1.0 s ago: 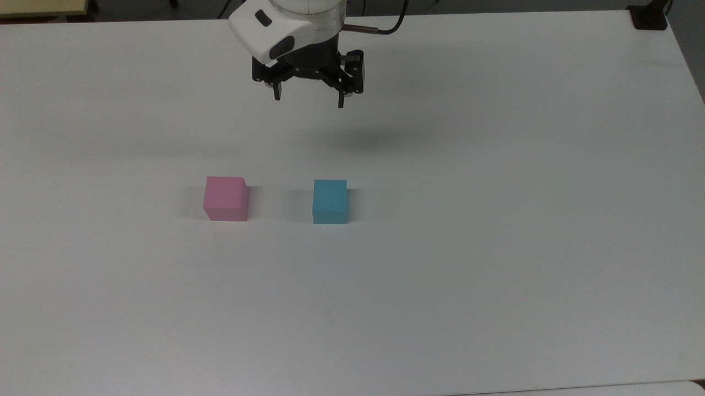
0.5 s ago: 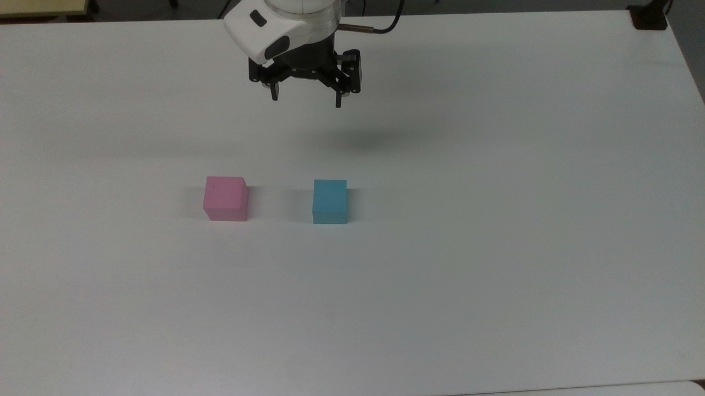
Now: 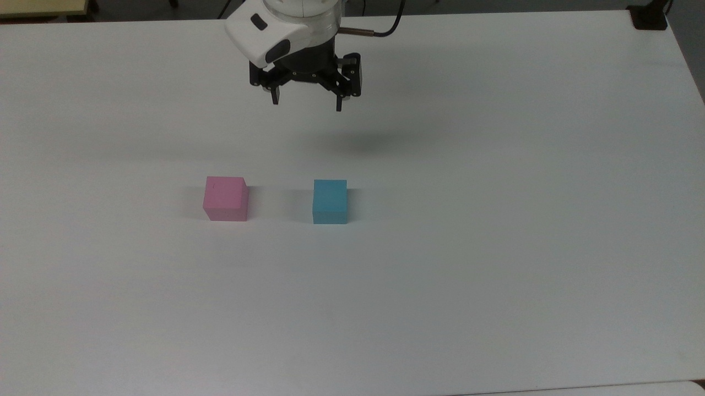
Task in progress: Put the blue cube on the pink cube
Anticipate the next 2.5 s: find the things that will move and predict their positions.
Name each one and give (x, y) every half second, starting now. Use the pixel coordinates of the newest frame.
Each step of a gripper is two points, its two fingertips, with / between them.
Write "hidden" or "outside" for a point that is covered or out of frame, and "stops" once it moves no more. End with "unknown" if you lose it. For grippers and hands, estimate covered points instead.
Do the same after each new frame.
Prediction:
blue cube: (331, 201) (331, 201) (330, 201) (324, 202) (250, 186) (213, 189)
gripper: (281, 106)/(339, 110) (296, 166)/(350, 169) (316, 204)/(365, 204) (318, 210)/(348, 210) (240, 192)/(272, 191) (199, 196)/(236, 197)

